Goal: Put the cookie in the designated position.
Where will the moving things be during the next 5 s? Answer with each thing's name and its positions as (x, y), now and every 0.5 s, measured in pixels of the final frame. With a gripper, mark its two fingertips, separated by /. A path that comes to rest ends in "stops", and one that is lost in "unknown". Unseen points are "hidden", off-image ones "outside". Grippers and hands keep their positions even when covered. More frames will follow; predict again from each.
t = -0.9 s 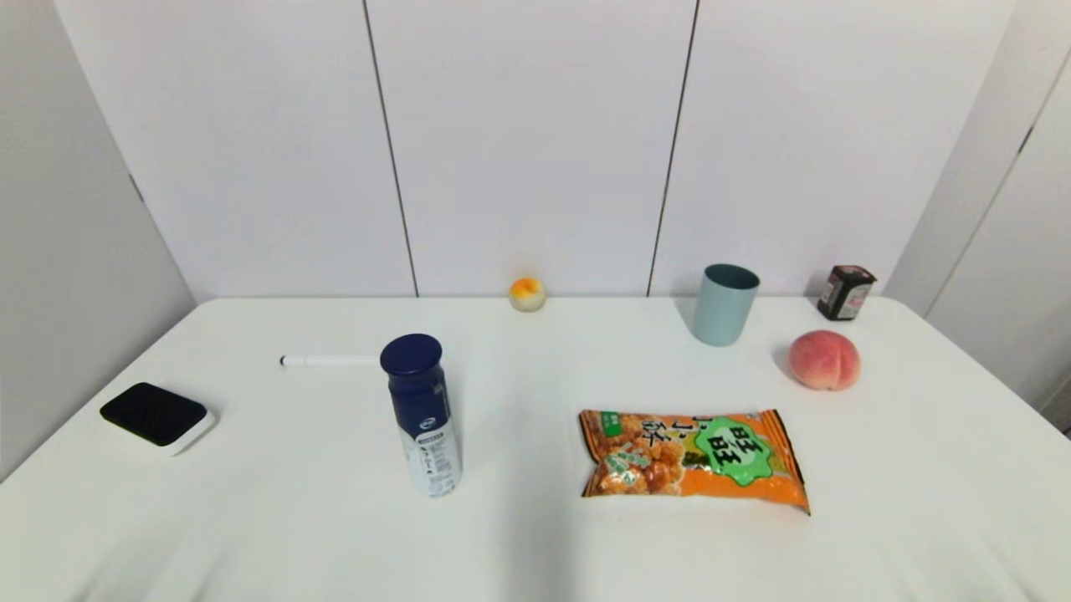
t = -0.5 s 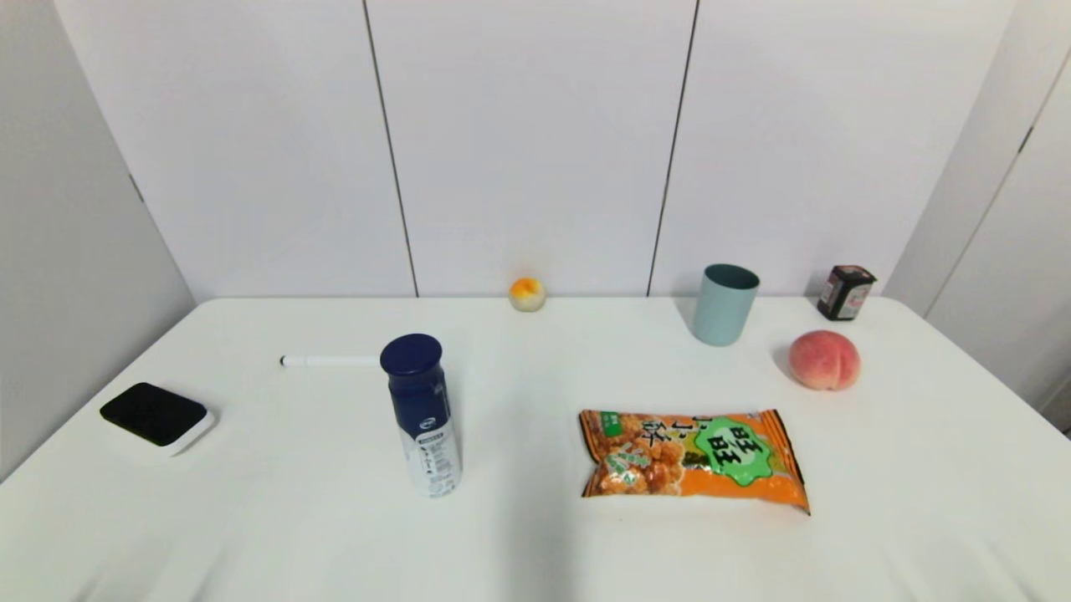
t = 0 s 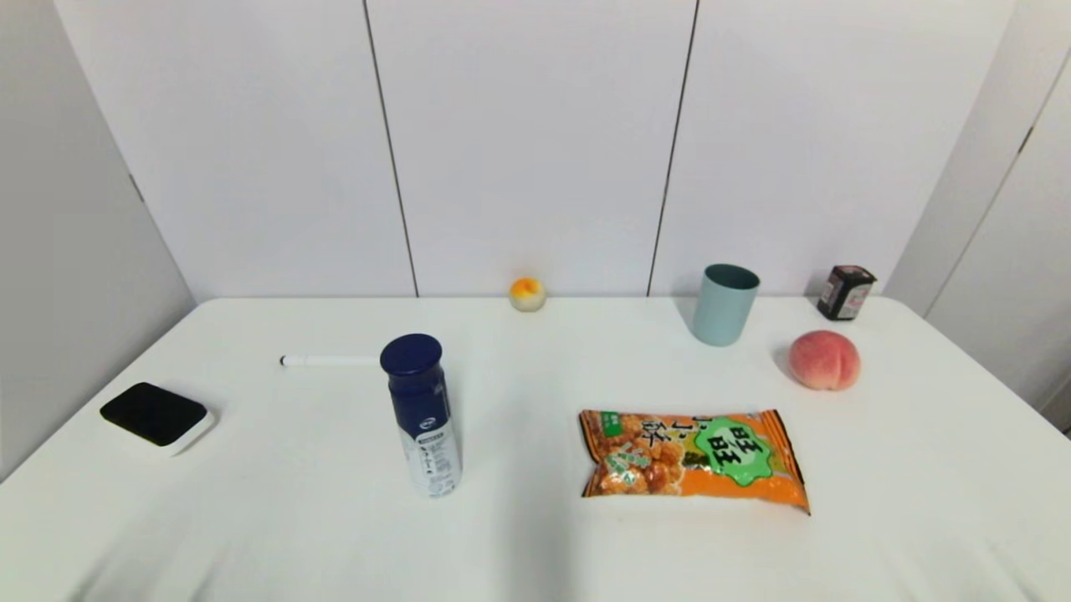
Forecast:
orange snack bag: (693, 456) (693, 456) (693, 456) (693, 456) (693, 457) (694, 458) (696, 455) (699, 449) (702, 442) (672, 350) (630, 228)
robot's left gripper: outside (46, 391)/(154, 480) (308, 352)/(334, 506) (543, 379)/(559, 533) (667, 344)/(705, 449) (688, 396)/(724, 484) (684, 435)/(716, 519) (688, 452)/(707, 497) (697, 446)/(707, 470) (724, 392)/(736, 410) (699, 251)/(714, 265)

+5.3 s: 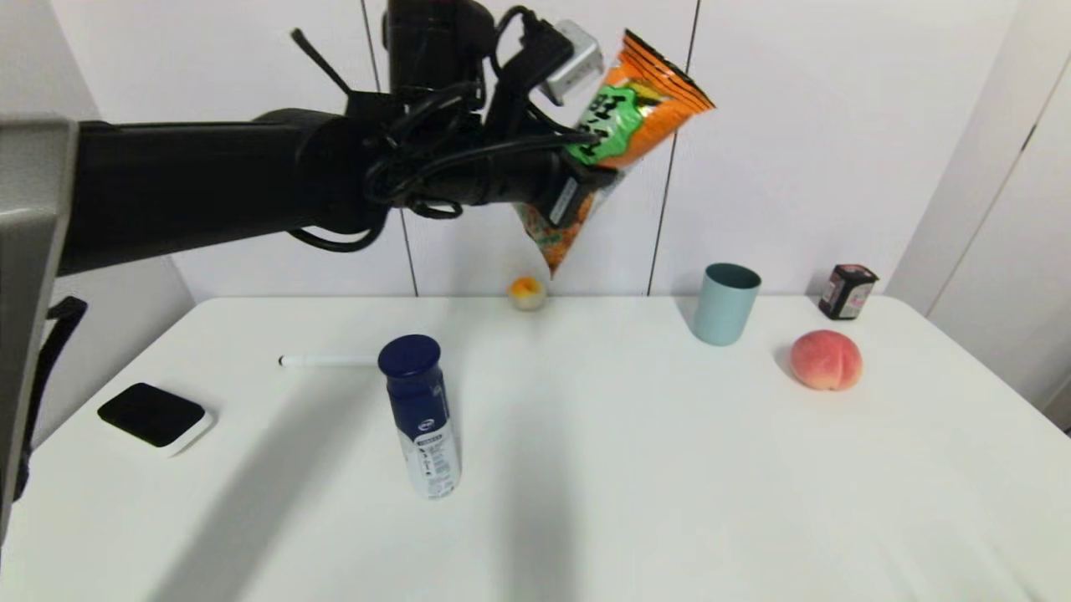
orange snack bag: (602, 147) (448, 192) (320, 294) (258, 379) (283, 431) (319, 445) (348, 453) stops
robot's left gripper: (604, 156)/(617, 170) (440, 179)/(451, 192) (319, 288)/(335, 296) (277, 362)/(295, 367) (309, 414)/(325, 421) (339, 412)/(366, 426) (331, 386)/(384, 410) (256, 407)/(327, 439) (61, 388)/(173, 417) outside/(86, 600) outside

